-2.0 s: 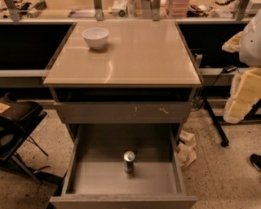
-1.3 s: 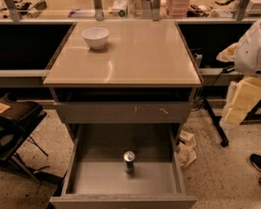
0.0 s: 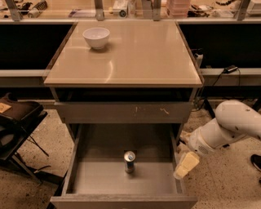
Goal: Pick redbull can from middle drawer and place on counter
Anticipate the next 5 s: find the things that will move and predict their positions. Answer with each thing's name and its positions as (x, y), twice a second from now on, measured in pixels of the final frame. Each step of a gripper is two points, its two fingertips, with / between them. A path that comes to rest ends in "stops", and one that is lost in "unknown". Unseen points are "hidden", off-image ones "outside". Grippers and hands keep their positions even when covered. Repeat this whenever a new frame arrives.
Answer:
yellow padded gripper: (177, 176)/(181, 138) (166, 169)/(173, 133) (156, 162)/(166, 129) (145, 162)/(159, 131) (133, 176)/(152, 144) (131, 176)/(151, 146) (124, 179)/(144, 151) (119, 179)/(140, 150) (116, 177)/(138, 150) (112, 174)/(135, 149) (111, 171)/(134, 148)

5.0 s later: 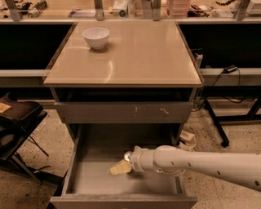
redbull can: (129, 162) (129, 162) (129, 162) (129, 162) (129, 162) (129, 161) (130, 162) (129, 172) (129, 175) (133, 157) (140, 132)
yellow padded gripper: (111, 171)/(134, 148) (113, 171)/(138, 148) (114, 169)/(137, 149) (116, 166)/(135, 150) (120, 161)/(133, 150) (122, 159)/(133, 151) (122, 160)/(134, 151) (121, 172)/(134, 160) (121, 175)/(134, 162) (126, 156)/(139, 145) (132, 129)/(145, 120)

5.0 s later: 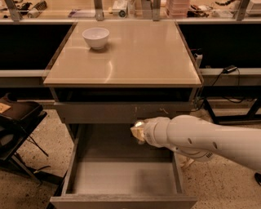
redbull can: (140, 132) (143, 130) (157, 111) (183, 81) (179, 63) (153, 46) (139, 25) (143, 26) (146, 32) (147, 41) hidden
yellow padded gripper: (132, 129)/(145, 120) (134, 127)/(148, 118) (148, 107)/(163, 98) (171, 77)/(191, 66) (166, 59)/(188, 47) (140, 41)/(161, 31) (127, 19)/(146, 11) (131, 20)/(150, 13) (136, 24)/(153, 20) (138, 32)/(155, 28) (139, 31)/(156, 28)

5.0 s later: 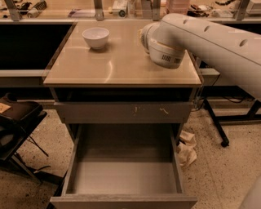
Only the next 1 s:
yellow padded gripper: (139, 31)/(156, 28) (139, 32)/(157, 28) (136, 32)/(161, 28)

